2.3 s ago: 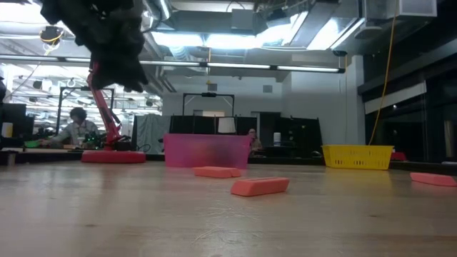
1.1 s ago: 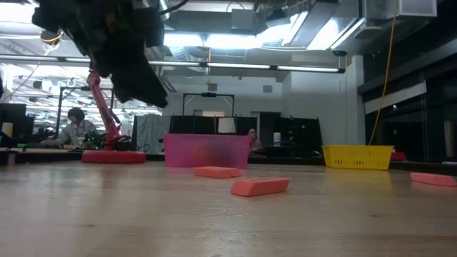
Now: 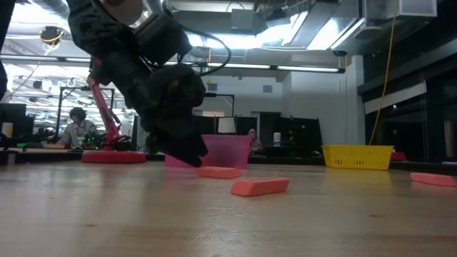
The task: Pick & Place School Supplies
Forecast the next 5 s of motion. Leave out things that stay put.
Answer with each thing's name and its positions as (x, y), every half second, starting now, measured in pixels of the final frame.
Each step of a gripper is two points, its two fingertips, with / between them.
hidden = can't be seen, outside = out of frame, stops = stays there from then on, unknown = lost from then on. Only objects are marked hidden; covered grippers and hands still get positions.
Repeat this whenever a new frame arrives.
pink eraser: (216, 173) (214, 173) (217, 162) (225, 163) (229, 164) (230, 164) (231, 164) (231, 164) (231, 164) (231, 164) (232, 168)
robot's left gripper: (200, 165)/(205, 155) (201, 165)/(208, 155) (198, 176)/(204, 166) (207, 179)/(214, 168) (206, 180)/(213, 170) (210, 178)/(218, 167) stops
robot's right gripper: outside outside outside outside outside (271, 80)/(279, 90) (250, 137)/(258, 146) (244, 147)/(257, 161) (234, 149)/(248, 164) (235, 150)/(244, 161) (236, 160)/(247, 172)

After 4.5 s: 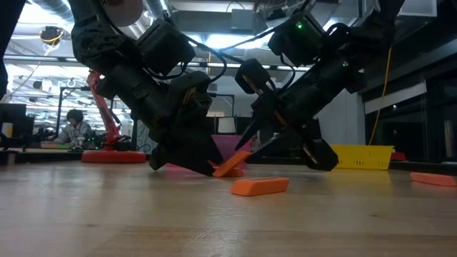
pink eraser: (231, 164) (232, 168) (232, 173) (230, 171) (230, 174) (231, 174) (232, 174) (233, 174) (235, 174) (238, 175) (239, 175)
robot's left gripper: (212, 176)/(219, 165) (212, 176)/(219, 165) (211, 176)/(219, 166) (208, 179)/(211, 176) (204, 182)/(206, 181) (215, 173)/(217, 171) (218, 170)/(222, 165) (217, 177)/(220, 173) (206, 187)/(208, 185) (217, 176)/(218, 175) (228, 155)/(229, 153)
robot's right gripper: (235, 150)/(244, 161) (236, 160)/(247, 172) (235, 161)/(247, 175) (239, 161)/(253, 176) (240, 160)/(254, 176) (240, 160)/(254, 176) (241, 160)/(255, 176) (239, 152)/(252, 168) (236, 131)/(248, 148) (258, 155)/(273, 170) (271, 146)/(286, 159)

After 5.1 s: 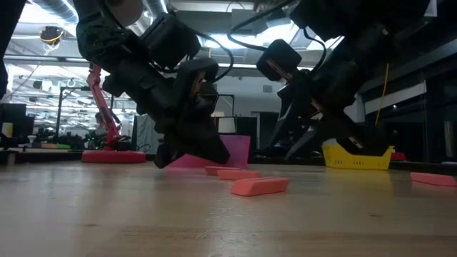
pink eraser: (239, 175) (239, 175) (238, 173) (236, 166) (236, 166) (235, 165) (231, 162) (226, 160) (236, 154) (275, 136) (324, 120)
robot's left gripper: (226, 160)/(227, 158) (225, 163)/(226, 161) (223, 171)/(224, 169) (217, 177)/(218, 176) (217, 178)/(218, 176) (222, 174)/(224, 173) (219, 177)/(221, 176) (215, 180)/(217, 178) (213, 174)/(214, 173) (167, 141)/(168, 140) (155, 120)/(156, 119)
robot's right gripper: (271, 146)/(286, 159) (273, 148)/(288, 161) (272, 147)/(286, 160) (265, 139)/(280, 153) (262, 141)/(276, 154) (248, 141)/(267, 160) (222, 141)/(239, 161) (221, 149)/(230, 160) (221, 134)/(223, 137) (278, 117)/(280, 119) (322, 116)/(324, 117)

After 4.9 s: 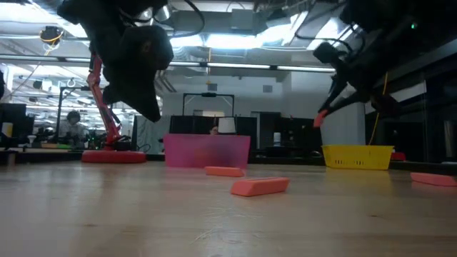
pink eraser: (320, 119) (339, 124) (341, 129) hidden hidden hidden hidden hidden hidden hidden hidden
pink eraser: (433, 179) (433, 179) (433, 179) (433, 179) (433, 179) (433, 179) (429, 177) (412, 168) (387, 150) (362, 132) (347, 121)
robot's left gripper: (157, 121)/(158, 120) (157, 116)/(158, 114) (157, 115)/(158, 114) (157, 116)/(158, 115) (159, 117)/(160, 116) (160, 116)/(162, 115) (166, 111)/(167, 110) (167, 111)/(167, 110) (167, 111)/(168, 110) (173, 108)/(174, 107) (177, 105)/(178, 103)
robot's right gripper: (319, 113)/(320, 114) (333, 121)/(335, 122) (336, 121)/(341, 125) (320, 110)/(332, 121) (391, 120)/(404, 127) (424, 154)/(442, 157) (421, 182)/(450, 184) (417, 185)/(432, 186) (346, 130)/(349, 130) (349, 120)/(351, 120) (344, 128)/(354, 127)

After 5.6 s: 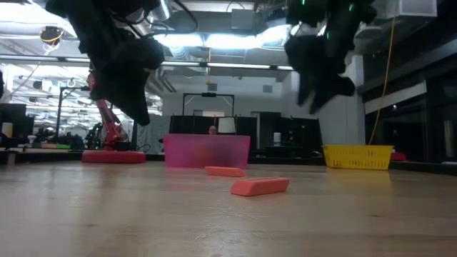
pink eraser: (224, 171) (224, 171) (224, 171) (224, 171) (224, 171) (224, 172) (229, 173) (229, 173) (231, 172) (232, 172) (245, 160)
robot's left gripper: (146, 126)/(147, 125) (123, 130)/(124, 130) (88, 129)/(88, 129) (81, 129)/(82, 129) (74, 130)/(74, 130) (77, 129)/(77, 129) (86, 126)/(87, 126) (87, 126)/(87, 126) (79, 128)/(79, 128) stops
robot's right gripper: (302, 109)/(313, 117) (240, 128)/(249, 141) (219, 135)/(228, 142) (218, 160)/(226, 162) (213, 174)/(222, 176) (223, 168)/(224, 169) (227, 155)/(228, 156) (220, 153)/(232, 158) (220, 182)/(233, 183) (228, 187)/(234, 188) (226, 174)/(231, 174)

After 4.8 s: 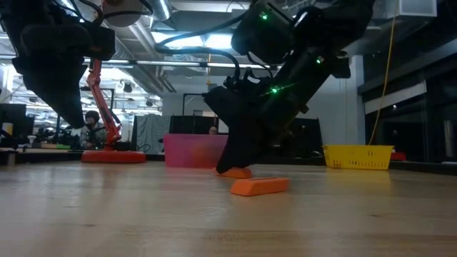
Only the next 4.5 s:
pink eraser: (233, 172) (263, 143) (294, 115) (329, 111) (347, 121) (348, 126) hidden hidden hidden hidden
robot's left gripper: (79, 128)/(80, 128) (83, 125)/(84, 125) (93, 120)/(93, 120) (94, 120)/(95, 120) (92, 121)/(92, 121) (93, 120)/(93, 120) (88, 120)/(88, 119) (95, 116)/(95, 116) (91, 116)/(92, 115) (78, 113)/(78, 113)
robot's right gripper: (228, 183)/(233, 184) (250, 169)/(254, 167) (285, 113)/(288, 112) (328, 111)/(331, 109) (338, 122)/(341, 121) (340, 129)/(345, 128) (338, 131)/(347, 130) (304, 99)/(309, 110) (277, 148)/(288, 161) (271, 176)/(283, 187)

